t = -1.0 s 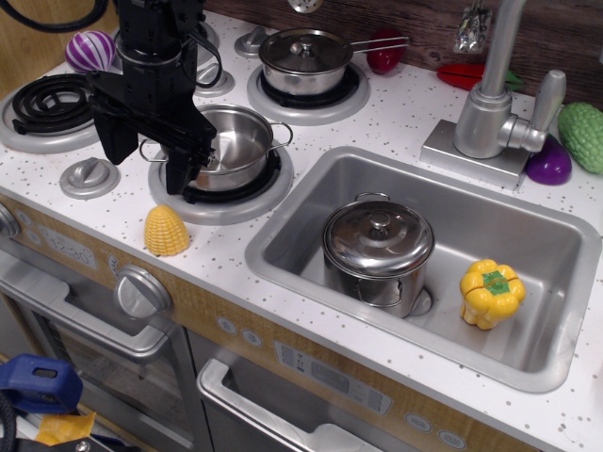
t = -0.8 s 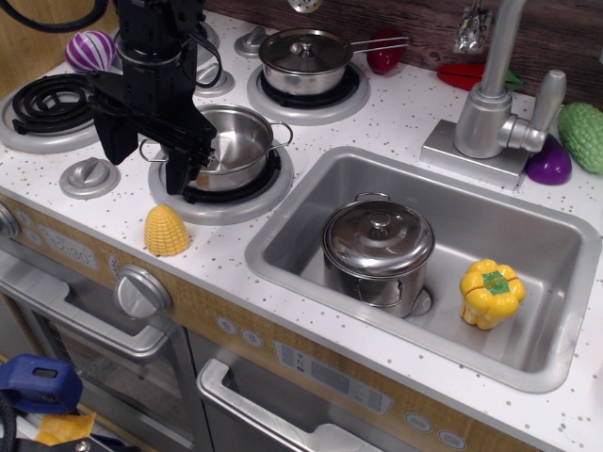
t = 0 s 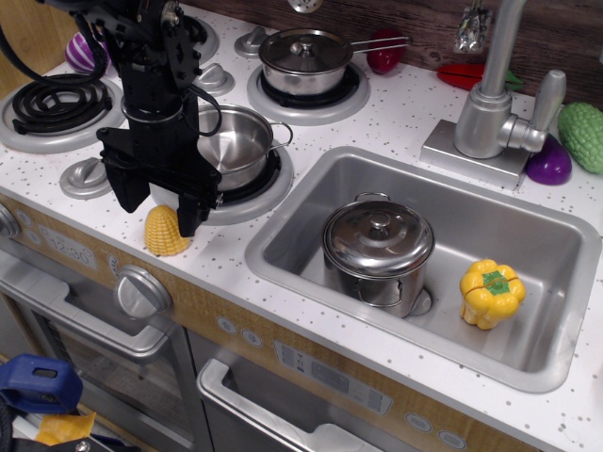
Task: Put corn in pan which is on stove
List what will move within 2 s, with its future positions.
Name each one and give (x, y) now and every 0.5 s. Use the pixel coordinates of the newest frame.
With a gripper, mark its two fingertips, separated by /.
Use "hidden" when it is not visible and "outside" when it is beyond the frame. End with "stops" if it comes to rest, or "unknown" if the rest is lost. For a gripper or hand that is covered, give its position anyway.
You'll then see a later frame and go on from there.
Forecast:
yellow toy corn: (166, 232) (160, 222) (151, 206) (181, 142) (209, 138)
black robot gripper: (130, 211)/(187, 235) (130, 211)/(180, 233) (123, 200)/(165, 218) (157, 133)/(195, 157) (187, 131)/(220, 154)

